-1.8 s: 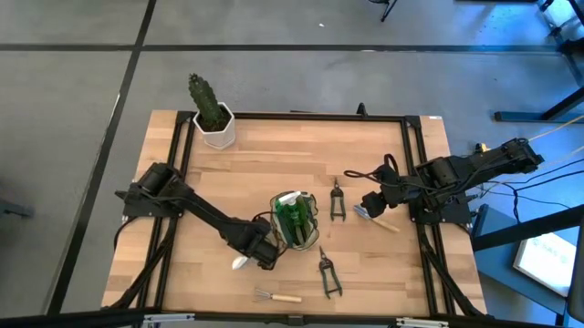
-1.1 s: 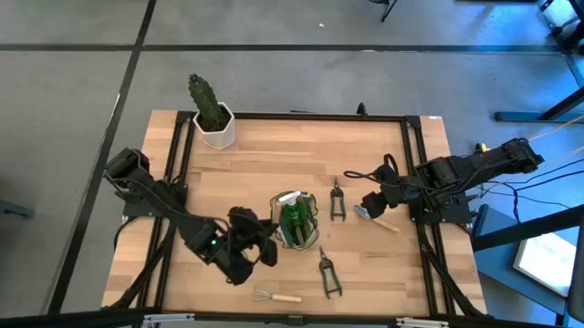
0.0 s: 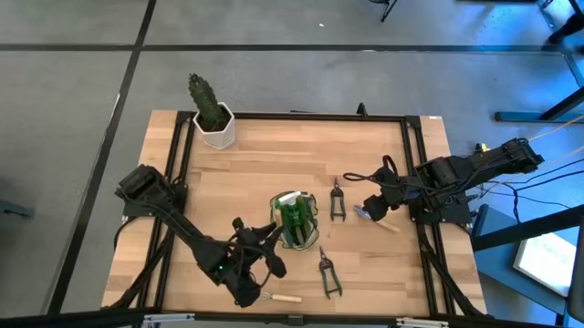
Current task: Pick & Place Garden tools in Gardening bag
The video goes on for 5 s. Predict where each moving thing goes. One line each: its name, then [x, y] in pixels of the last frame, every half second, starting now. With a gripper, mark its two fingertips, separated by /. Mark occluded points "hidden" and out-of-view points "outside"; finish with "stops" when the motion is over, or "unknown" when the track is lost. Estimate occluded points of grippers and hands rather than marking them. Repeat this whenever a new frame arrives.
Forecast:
wooden-handled trowel: [276, 232] [278, 233] [282, 234] [285, 235] [287, 227] [293, 213] [293, 214] [293, 214] hidden hidden hidden
green gardening bag: [295, 220] [295, 220] [295, 220] [296, 220] [297, 217] [299, 204] stops
green spray bottle: [292, 210] [292, 210] [292, 209] [291, 209] [291, 206] [292, 193] stops
robot's left gripper: [281, 222]/[284, 225] [283, 223]/[286, 226] [287, 221]/[290, 223] [289, 226]/[292, 228] [293, 219]/[296, 221] [298, 207]/[300, 209] [298, 207]/[301, 210] stops
robot's right gripper: [363, 210]/[371, 205] [363, 210]/[371, 205] [363, 210]/[371, 205] [339, 210]/[343, 206] [324, 216]/[330, 209] [325, 195]/[333, 187] [308, 198]/[317, 192] [304, 200]/[313, 193] [300, 205]/[309, 198] [296, 207]/[306, 197] [301, 206]/[309, 198]

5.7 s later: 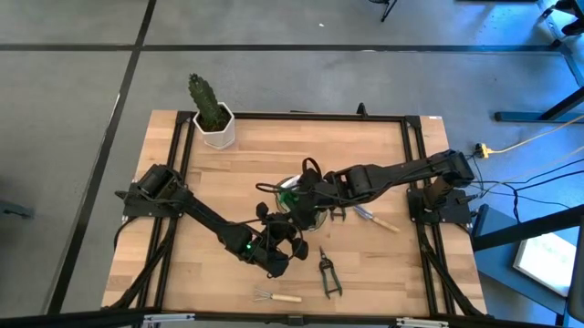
green gardening bag: [301, 204] [302, 204] [302, 202] [303, 196] [302, 193] [302, 191] [301, 177] [304, 172] [306, 171] [305, 183] [306, 181]
green spray bottle: [292, 193] [292, 193] [292, 192] [294, 187] [293, 186] [292, 184] [291, 172] [293, 169] [296, 167] [297, 176] [298, 174]
robot's left gripper: [300, 211]/[303, 213] [301, 211]/[303, 214] [300, 212]/[306, 218] [292, 213]/[297, 218] [287, 216]/[292, 221] [281, 220]/[286, 224] [282, 221]/[287, 225] stops
robot's right gripper: [298, 207]/[305, 199] [300, 205]/[303, 202] [305, 203]/[307, 200] [306, 201]/[308, 197] [303, 203]/[305, 199] [306, 205]/[307, 201] [308, 191]/[310, 187] [316, 179]/[319, 175] [316, 176]/[319, 173] [308, 194]/[310, 190] [314, 189]/[316, 185]

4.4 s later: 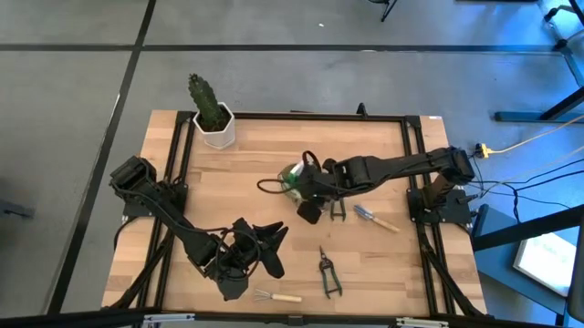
green gardening bag: [304, 184] [306, 181] [305, 181] [304, 180] [303, 178] [303, 173] [306, 169] [309, 163] [312, 169] [312, 178] [312, 180]
green spray bottle: [296, 178] [298, 174] [297, 173] [297, 172] [296, 169] [296, 164] [298, 162] [300, 159] [306, 164] [309, 171] [309, 172]
robot's left gripper: [284, 224]/[288, 228] [284, 225]/[288, 229] [283, 225]/[287, 230] [280, 219]/[284, 223] [276, 211]/[281, 214] [279, 201]/[284, 204] [281, 198]/[285, 200] [281, 198]/[285, 200] [282, 196]/[286, 198] [282, 196]/[286, 198] [298, 193]/[302, 195]
robot's right gripper: [306, 195]/[308, 191] [314, 190]/[316, 186] [305, 197]/[306, 193] [308, 193]/[307, 188] [309, 188]/[308, 184] [319, 182]/[318, 178] [322, 177]/[321, 173] [328, 162]/[329, 157] [329, 175]/[329, 171] [325, 185]/[326, 181] [327, 187]/[328, 183]

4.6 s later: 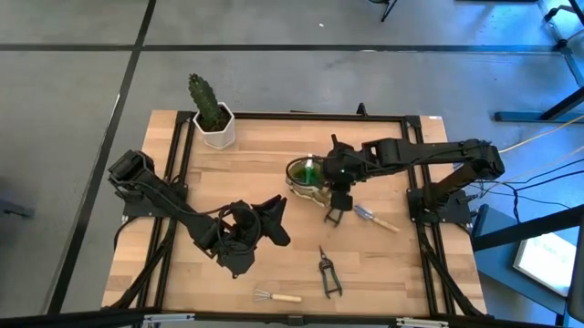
robot's left gripper: [282, 196]/[287, 198] [299, 193]/[303, 195] [297, 194]/[300, 195] [297, 195]/[300, 196] [297, 195]/[300, 196] [297, 195]/[300, 197] [298, 204]/[301, 206] [305, 214]/[307, 216] [301, 201]/[304, 203] [296, 184]/[298, 187] [293, 155]/[293, 155]
robot's right gripper: [325, 185]/[325, 180] [329, 189]/[330, 184] [325, 188]/[325, 183] [323, 190]/[323, 186] [323, 190]/[324, 184] [325, 183]/[328, 165] [330, 167]/[334, 149] [345, 206]/[341, 187] [349, 246]/[339, 231] [348, 237]/[348, 232] [346, 246]/[346, 246]

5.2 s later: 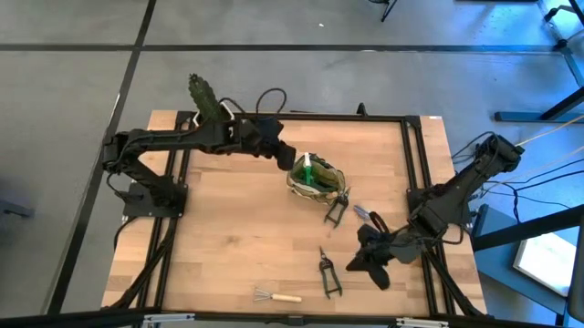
wooden-handled trowel: [321, 194] [321, 194] [321, 194] [321, 194] [321, 194] [326, 197] [332, 198] stops
green gardening bag: [316, 179] [316, 179] [316, 179] [316, 179] [316, 179] [319, 183] [322, 193] [320, 196] stops
green spray bottle: [308, 171] [308, 171] [308, 171] [308, 171] [308, 171] [310, 177] [311, 193] [311, 205] stops
robot's left gripper: [294, 150]/[294, 150] [293, 141]/[293, 142] [295, 141]/[295, 141] [297, 145]/[297, 145] [302, 154]/[302, 154] [305, 166]/[305, 166] [301, 186]/[301, 186] [296, 199]/[296, 199] [285, 188]/[285, 188] [286, 177]/[286, 177] [289, 178]/[289, 178]
robot's right gripper: [346, 268]/[346, 268] [351, 255]/[351, 255] [352, 219]/[352, 219] [352, 213]/[352, 213] [350, 204]/[350, 204] [340, 205]/[340, 205] [340, 201]/[340, 201] [341, 197]/[341, 197] [341, 197]/[341, 197] [349, 201]/[349, 201] [348, 195]/[348, 195]

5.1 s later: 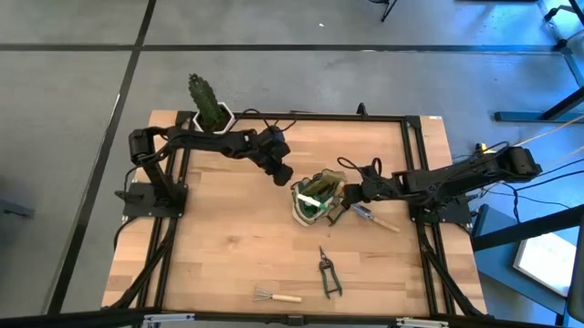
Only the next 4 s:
green spray bottle: [310, 206] [311, 209] [315, 215] stops
robot's left gripper: [291, 179]/[291, 179] [292, 195]/[292, 195] [292, 220]/[292, 220] [289, 210]/[289, 210] [291, 181]/[291, 181] [290, 177]/[290, 177] [290, 185]/[290, 185] [290, 187]/[291, 187] [289, 190]/[289, 190]
robot's right gripper: [345, 193]/[345, 193] [342, 186]/[342, 186] [342, 179]/[342, 179] [339, 179]/[339, 179] [337, 190]/[337, 190] [344, 197]/[344, 197] [349, 210]/[349, 210] [360, 216]/[360, 216] [363, 214]/[363, 214]

